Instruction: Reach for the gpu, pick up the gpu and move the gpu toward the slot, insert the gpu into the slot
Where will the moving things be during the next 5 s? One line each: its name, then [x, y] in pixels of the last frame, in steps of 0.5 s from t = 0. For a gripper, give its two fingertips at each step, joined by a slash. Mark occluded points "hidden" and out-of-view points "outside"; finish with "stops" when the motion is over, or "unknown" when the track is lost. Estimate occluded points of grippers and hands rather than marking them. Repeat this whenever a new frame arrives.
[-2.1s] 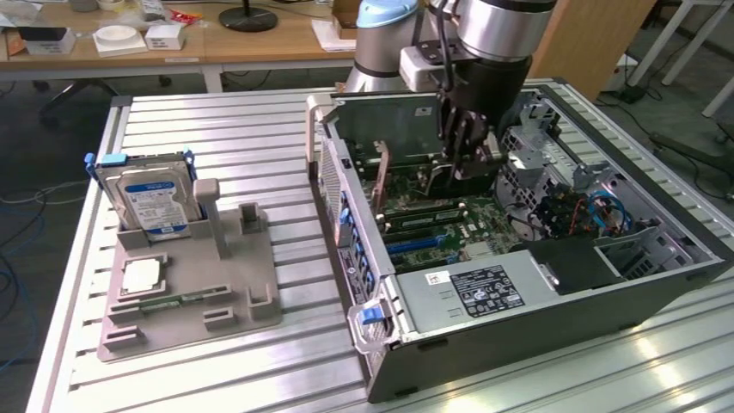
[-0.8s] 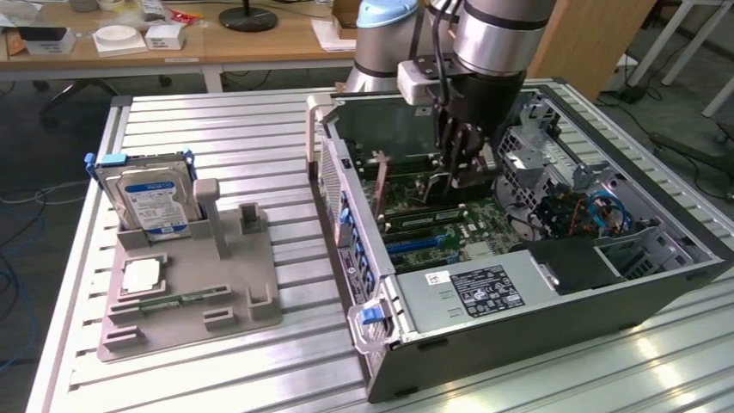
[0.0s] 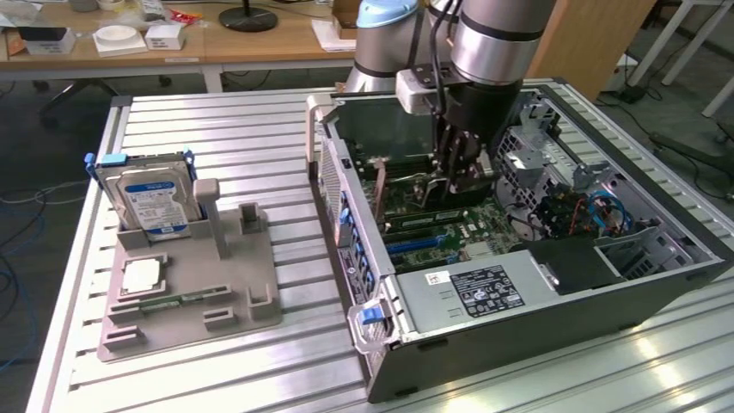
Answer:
graphics card: [432, 194] [432, 196] [431, 198] [431, 200] [430, 202] [429, 203] [429, 205] [428, 206] stops
gripper: [443, 193]/[448, 202] [443, 195]/[447, 204] [442, 197]/[447, 206] [440, 198]/[445, 207] [440, 199]/[444, 208] [439, 201]/[444, 210] [438, 202]/[443, 211] [437, 204]/[441, 213] stops

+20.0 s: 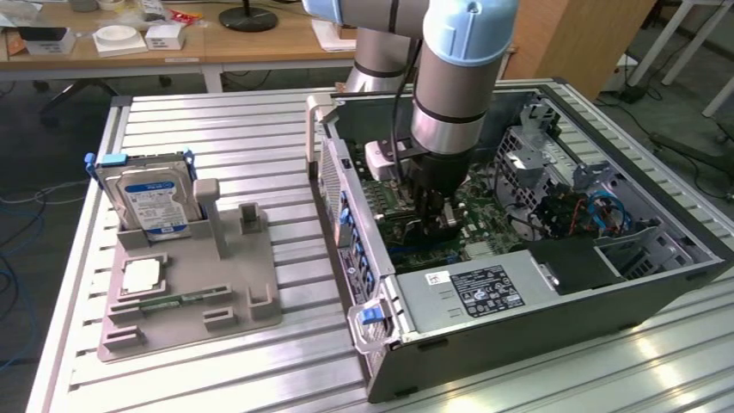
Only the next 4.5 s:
gripper: [420, 231]/[424, 240] [419, 232]/[423, 241] [418, 234]/[422, 243] [418, 234]/[422, 243] [417, 234]/[422, 243] [418, 227]/[424, 239] [421, 217]/[428, 229] [423, 213]/[429, 224] [426, 218]/[426, 218] [426, 218]/[426, 218]

